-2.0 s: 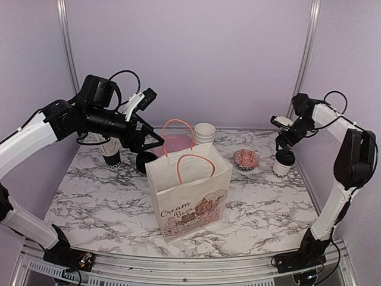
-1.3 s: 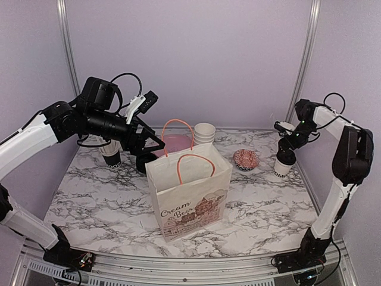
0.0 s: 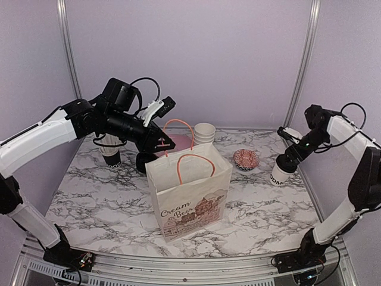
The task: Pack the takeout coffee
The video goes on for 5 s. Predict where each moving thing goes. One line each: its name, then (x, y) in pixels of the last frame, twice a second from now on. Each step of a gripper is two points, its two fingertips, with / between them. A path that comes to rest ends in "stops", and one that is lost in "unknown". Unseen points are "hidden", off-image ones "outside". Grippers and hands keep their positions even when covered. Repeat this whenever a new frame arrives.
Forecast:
white coffee cup with black lid: (282, 170) (256, 186) (228, 211) (201, 226) (180, 224) (179, 224) (180, 224) (180, 224) (180, 224) (180, 224) (176, 218)
paper bag with orange handles: (189, 191) (180, 176) (182, 172) stops
robot's left gripper: (170, 142)/(174, 146) (182, 127)/(183, 127) (173, 119)/(184, 126) (128, 95)/(146, 103) (126, 114)/(142, 124) (159, 178)/(166, 201) (172, 200)/(175, 225) (177, 202)/(180, 227) (178, 206)/(180, 228) stops
robot's right gripper: (283, 164)/(291, 157) (262, 184)/(263, 170) (247, 211)/(241, 192) (201, 229)/(191, 210) (186, 231)/(175, 204) (240, 169)/(227, 132) (252, 156)/(252, 130) (252, 155)/(253, 128) (252, 156)/(252, 130) (251, 155)/(251, 130) (244, 142)/(246, 122)

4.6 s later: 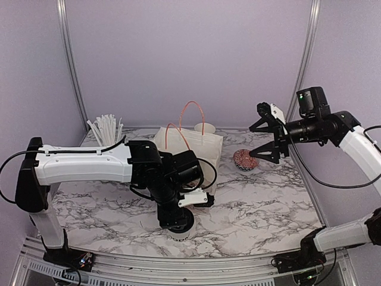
white coffee cup with black lid: (180, 224) (175, 215) (170, 207) (145, 185) (129, 151) (146, 140) (169, 161) (177, 180) (183, 193) hidden hidden
paper bag with orange handles: (183, 170) (183, 170) (183, 170) (183, 170) (188, 167) (189, 172) (187, 184) (191, 191) (193, 195) (192, 195) (191, 201)
white coffee cup with black lid: hidden hidden hidden hidden (208, 174) (205, 181) (203, 190) (205, 193) (206, 194) stops
robot's left gripper: (178, 207)/(180, 229) (178, 207)/(180, 227) (167, 195)/(171, 216) (133, 169)/(141, 191) (101, 134)/(115, 152) (128, 121)/(141, 142) (153, 143)/(161, 168) (167, 166)/(174, 193) (173, 175)/(180, 203) (168, 175)/(173, 202) (175, 185)/(176, 212)
robot's right gripper: (250, 153)/(250, 130) (243, 138)/(245, 119) (228, 118)/(233, 104) (197, 136)/(199, 129) (199, 131)/(199, 131) (197, 149)/(196, 148) (203, 156)/(203, 155) (205, 162)/(204, 159) (226, 129)/(222, 118) (201, 146)/(203, 141) (194, 161)/(197, 156)

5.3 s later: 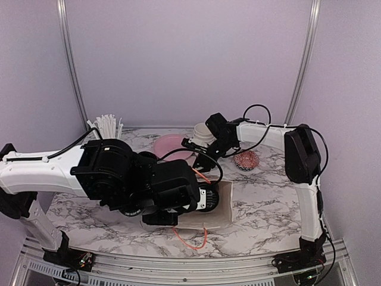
paper bag with orange handles: (190, 204) (177, 209) (176, 210) (177, 214) (180, 224) (181, 225) (182, 228) (181, 229) (179, 232) (178, 232) (178, 229)
white coffee cup with black lid: (205, 198) (199, 206) (198, 209) (196, 221) (200, 228) stops
robot's left gripper: (173, 185)/(174, 212) (168, 186)/(167, 212) (165, 186)/(164, 212) (164, 190)/(163, 216) (166, 205)/(165, 233) (169, 208)/(167, 235) (164, 209)/(163, 235) (165, 208)/(164, 234) (162, 208)/(162, 233) (165, 208)/(165, 232) (166, 205)/(166, 229)
robot's right gripper: (192, 173)/(195, 167) (188, 183)/(190, 177) (187, 191)/(188, 185) (180, 203)/(180, 197) (184, 202)/(184, 194) (190, 192)/(191, 183) (194, 188)/(195, 177) (191, 195)/(192, 186) (187, 203)/(189, 195) (185, 205)/(187, 196) (184, 206)/(186, 198)

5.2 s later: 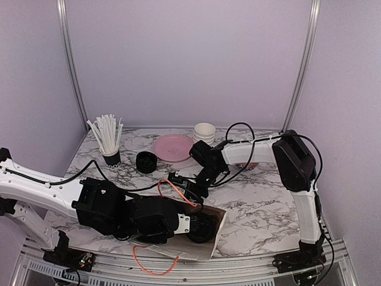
white coffee cup with black lid: hidden hidden hidden hidden hidden hidden hidden (165, 232) (165, 228) (171, 214) (181, 202)
paper bag with orange handles: (179, 226) (176, 232) (177, 224) (185, 213) (186, 210) (185, 208) (177, 211) (179, 212) (180, 208) (186, 198) (196, 194)
white coffee cup with black lid: (201, 228) (198, 234) (199, 239) (203, 223) (204, 221) (202, 223) hidden (194, 223) (194, 219) (199, 205) (207, 193)
robot's left gripper: (167, 205)/(166, 229) (168, 210)/(166, 233) (170, 212)/(168, 235) (177, 206)/(176, 228) (180, 203)/(181, 227) (181, 189)/(187, 220) (183, 170)/(191, 202) (177, 128)/(190, 162) (124, 92)/(147, 115) (108, 97)/(135, 114) (110, 98)/(139, 114)
robot's right gripper: (184, 208)/(185, 200) (185, 211)/(185, 204) (195, 200)/(196, 193) (217, 173)/(218, 166) (221, 175)/(221, 168) (220, 167)/(220, 161) (220, 161)/(220, 154) (207, 146)/(200, 132) (185, 163)/(181, 157) (189, 137)/(189, 137) (200, 171)/(200, 171)

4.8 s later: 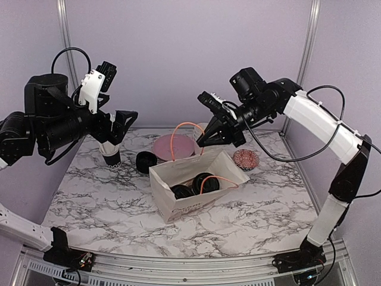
white coffee cup with black lid: (180, 197) (183, 210) (180, 210) (177, 192) hidden hidden hidden hidden hidden hidden hidden
paper bag with orange handles: (193, 186) (201, 207) (199, 211) (191, 181) (188, 172) stops
white coffee cup with black lid: (205, 187) (211, 202) (209, 206) (206, 189) hidden hidden hidden hidden hidden hidden hidden
white wrapped straw: (101, 141) (101, 141) (101, 141) (101, 141) (101, 141) (101, 141) (101, 141) (101, 141) (93, 122) (84, 98) (153, 92)
robot's left gripper: (108, 98)/(136, 115) (112, 106)/(141, 121) (115, 107)/(142, 121) (104, 108)/(132, 119) (83, 116)/(103, 117) (78, 124)/(88, 120) (80, 124)/(88, 119) (86, 122)/(89, 119) (81, 108)/(81, 108) (84, 62)/(84, 62) (157, 41)/(157, 41)
robot's right gripper: (198, 145)/(198, 145) (211, 199)/(211, 199) (215, 197)/(214, 197) (195, 144)/(195, 144) (192, 132)/(192, 125) (242, 123)/(241, 117) (249, 124)/(250, 117) (248, 127)/(249, 120) (245, 130)/(246, 124) stops

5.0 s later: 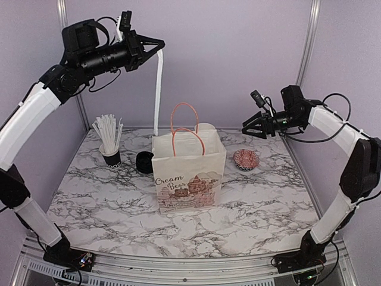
white wrapped straw: (158, 92) (196, 119) (205, 167) hidden hidden hidden hidden hidden hidden hidden hidden
robot's left gripper: (162, 44)/(162, 44) (207, 79)/(207, 79) (208, 98)/(217, 93) (105, 101)/(114, 99) (84, 127)/(90, 122) (89, 126)/(94, 121) (88, 120)/(92, 116) (91, 124)/(95, 120) (92, 124)/(95, 122) (94, 120)/(94, 120) (86, 111)/(89, 109)
robot's right gripper: (243, 131)/(244, 126) (243, 132)/(244, 126) (243, 133)/(244, 127) (243, 134)/(244, 129) (242, 136)/(243, 130) (242, 137)/(243, 131) (239, 138)/(240, 134) stops

